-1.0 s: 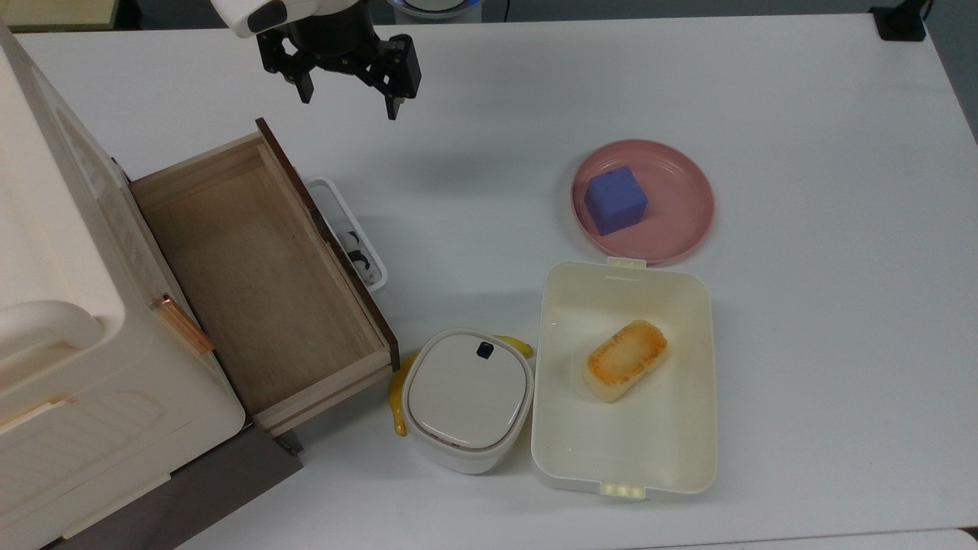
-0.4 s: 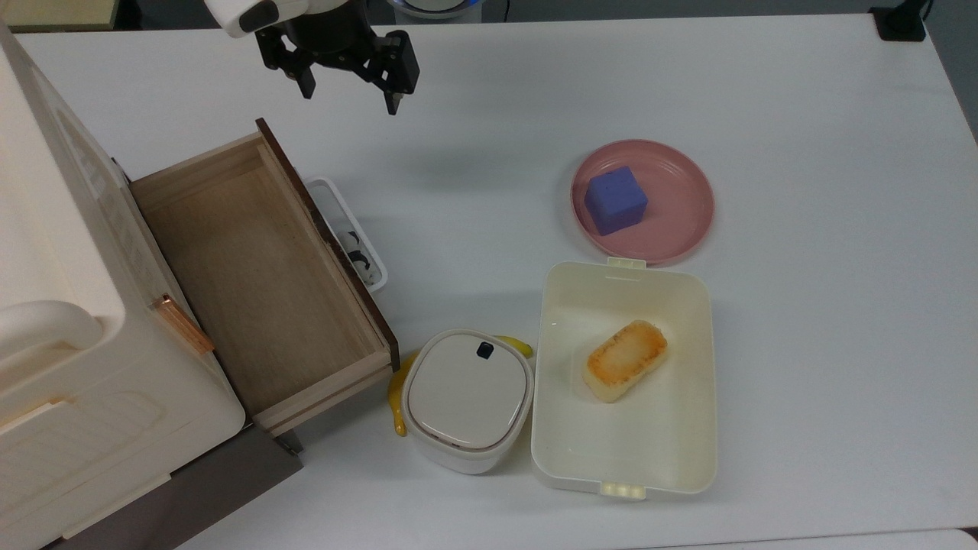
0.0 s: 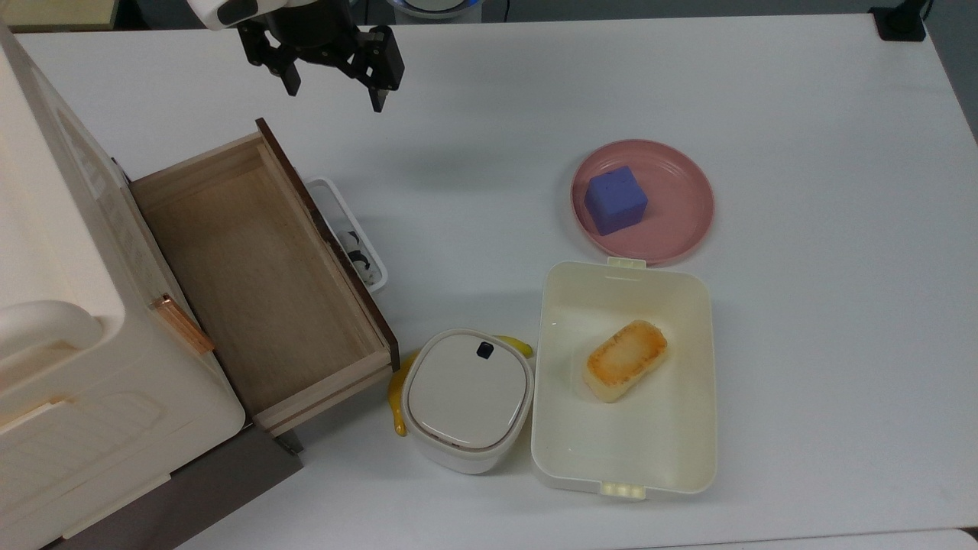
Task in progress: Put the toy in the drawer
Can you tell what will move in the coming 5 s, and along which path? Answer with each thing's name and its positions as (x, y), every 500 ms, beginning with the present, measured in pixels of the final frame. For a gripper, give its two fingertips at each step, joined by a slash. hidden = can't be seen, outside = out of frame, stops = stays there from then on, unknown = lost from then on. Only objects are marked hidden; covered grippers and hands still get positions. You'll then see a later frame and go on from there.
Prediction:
wooden drawer with white handle: (260, 278) (260, 278) (260, 278) (260, 278) (260, 278) (260, 278) (260, 278) (260, 278) (260, 278) (249, 279) (233, 286)
gripper: (298, 90)/(375, 104) (296, 92)/(376, 102) (308, 107)/(386, 114) (347, 125)/(422, 117) (367, 144)/(438, 134) (356, 151)/(426, 143) (336, 141)/(411, 141) (359, 150)/(431, 148) (346, 202)/(409, 199) (343, 241)/(403, 243) (318, 249)/(378, 252)

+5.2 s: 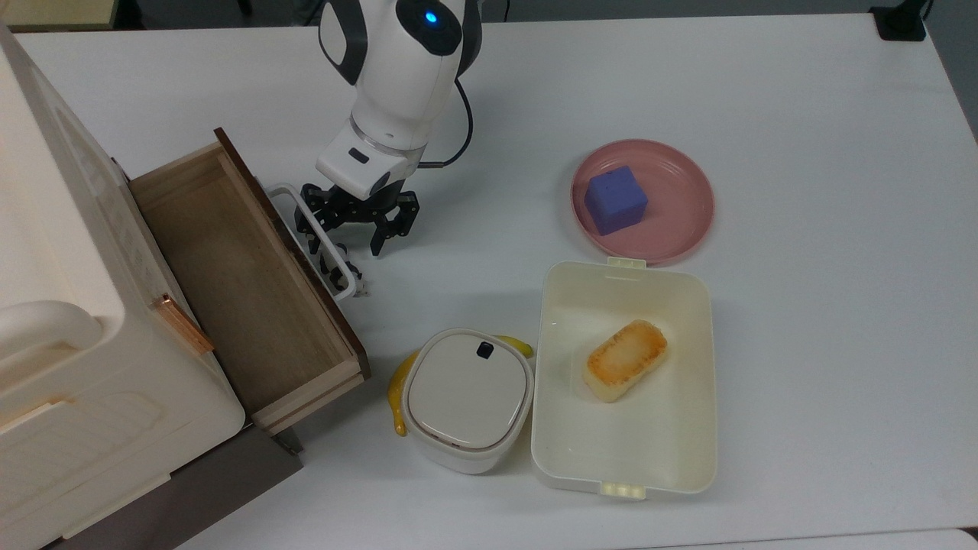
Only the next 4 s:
black and white panda toy: (339, 270) (342, 270) (367, 265) (458, 211) (352, 175) (240, 219) (237, 272) (251, 277) (251, 277)
gripper: (315, 252)/(373, 253) (303, 267)/(356, 268) (343, 268)/(368, 269) (441, 210)/(467, 211) (324, 163)/(359, 169) (184, 206)/(220, 213) (158, 224)/(242, 248) (317, 136)/(395, 160) (317, 108)/(398, 119)

